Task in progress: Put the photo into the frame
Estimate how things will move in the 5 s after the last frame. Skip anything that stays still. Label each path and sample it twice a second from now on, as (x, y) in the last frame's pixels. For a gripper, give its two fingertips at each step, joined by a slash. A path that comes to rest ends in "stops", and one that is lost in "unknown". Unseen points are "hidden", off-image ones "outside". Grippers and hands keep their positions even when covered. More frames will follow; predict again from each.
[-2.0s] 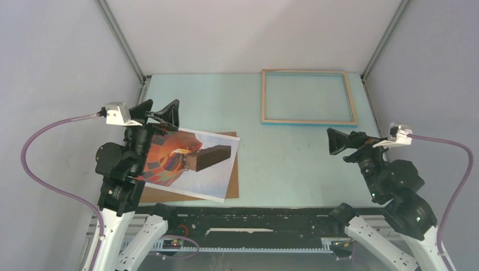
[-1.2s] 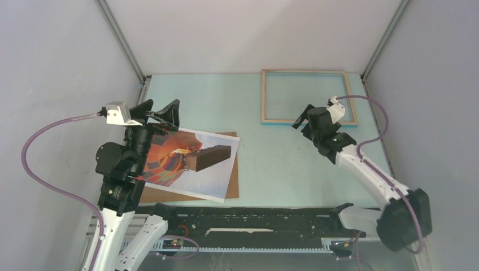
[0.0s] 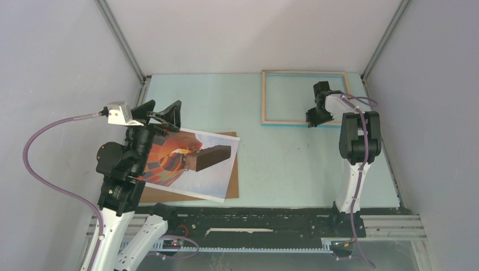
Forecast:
wooden picture frame: (307, 98) (307, 117) (314, 141) (310, 150) (305, 151) stops
robot's left gripper: (156, 99)/(180, 99) (156, 99)/(179, 100) (158, 100)/(182, 101) (157, 100)/(181, 102) (161, 99)/(184, 99) (180, 105)/(202, 103) (190, 126)/(210, 120) (196, 153)/(211, 142) (198, 157)/(213, 145) stops
robot's right gripper: (309, 124)/(310, 127) (319, 147)/(319, 147) (324, 175)/(324, 175) (321, 184)/(321, 184) (313, 175)/(317, 187) (268, 160)/(278, 164) (234, 135)/(242, 136) (231, 119)/(236, 120) (230, 126)/(233, 128) (228, 129)/(230, 130) (227, 130)/(227, 130)

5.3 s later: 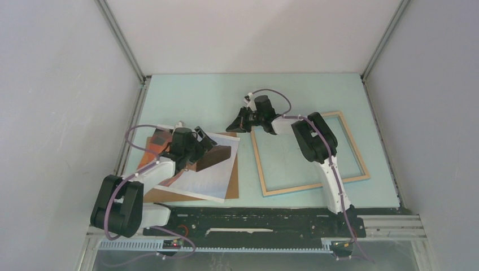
robot's left gripper: (202, 155)/(215, 143) (206, 147)/(218, 138) (203, 153)/(217, 143) (204, 152)/(217, 142) (201, 154)/(215, 145) (189, 153)/(203, 141) (196, 140)/(210, 129) (203, 124)/(217, 114) (203, 125)/(218, 116) (214, 131)/(229, 124) (220, 131)/(234, 123)
robot's right gripper: (227, 129)/(227, 129) (255, 128)/(255, 128) (288, 136)/(292, 138) (295, 146)/(301, 151) (285, 156)/(288, 159) (293, 146)/(293, 146) (295, 141)/(295, 141) (296, 142)/(296, 142) (306, 142)/(306, 142) (311, 143)/(311, 143) (311, 143)/(311, 143)

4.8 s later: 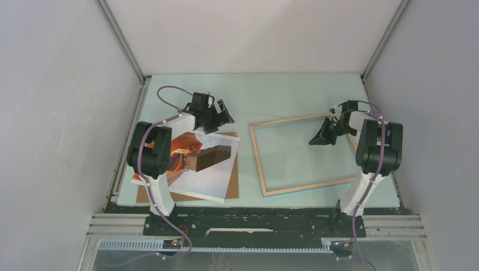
robot's left gripper: (218, 130)/(233, 122) (222, 136)/(233, 127) (221, 136)/(230, 127) (215, 143)/(229, 133) (219, 143)/(231, 132) (222, 146)/(231, 135) (227, 144)/(232, 136) (226, 144)/(230, 138) (225, 148)/(226, 147) (228, 157)/(228, 157) (231, 159)/(231, 159)
robot's right gripper: (311, 143)/(311, 143) (310, 143)/(310, 143) (309, 142)/(309, 142) (308, 141)/(308, 141) (309, 140)/(309, 140) (310, 138)/(310, 138) (308, 137)/(308, 137) (308, 137)/(308, 137) (307, 136)/(307, 136) (306, 134)/(309, 135) (310, 128)/(315, 130)

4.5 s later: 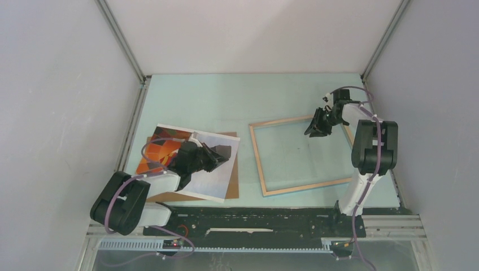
robot's left gripper: (228, 158)/(228, 158) (232, 160)/(232, 160) (241, 163)/(241, 163) (246, 162)/(246, 162) (253, 161)/(253, 161) (256, 161)/(256, 161) (258, 163)/(258, 163) (258, 163)/(258, 163) (263, 162)/(263, 162) (268, 159)/(268, 159) (270, 157)/(270, 157)
robot's right gripper: (306, 134)/(309, 136) (310, 127)/(315, 129) (309, 130)/(314, 132) (311, 138)/(315, 139) (332, 138)/(342, 146) (353, 161)/(359, 173) (358, 166)/(362, 176) (361, 174)/(364, 183) (359, 177)/(360, 178) (358, 172)/(359, 174) (358, 172)/(359, 173)

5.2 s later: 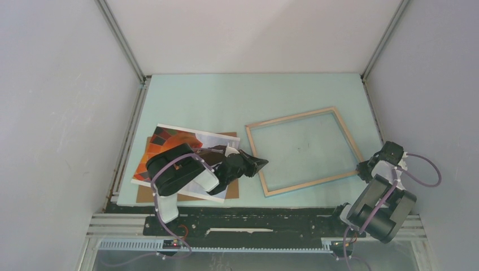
robot's left gripper: (267, 160)/(267, 160) (264, 162)/(264, 162) (265, 162)/(265, 162) (265, 163)/(266, 161) (266, 167)/(267, 166) (267, 160)/(267, 160) (265, 159)/(265, 159) (261, 156)/(261, 156) (253, 155)/(253, 155) (248, 156)/(249, 155) (243, 165)/(253, 158)

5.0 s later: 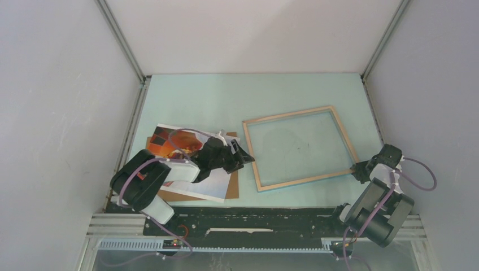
robot's left gripper: (243, 165)/(253, 159) (252, 163)/(254, 162) (254, 162)/(256, 161) (257, 159)/(257, 159) (238, 153)/(238, 153) (217, 156)/(217, 156) (217, 163)/(217, 163) (217, 165)/(217, 165) (209, 170)/(209, 170) (207, 171)/(207, 171) (211, 169)/(211, 169)
robot's right gripper: (353, 171)/(353, 172) (352, 168)/(353, 170) (352, 168)/(353, 170) (352, 168)/(353, 169) (353, 168)/(353, 170) (351, 168)/(352, 169) (349, 148)/(362, 165) (307, 143)/(319, 152) (299, 150)/(309, 159) (294, 151)/(300, 158) (300, 150)/(300, 150)

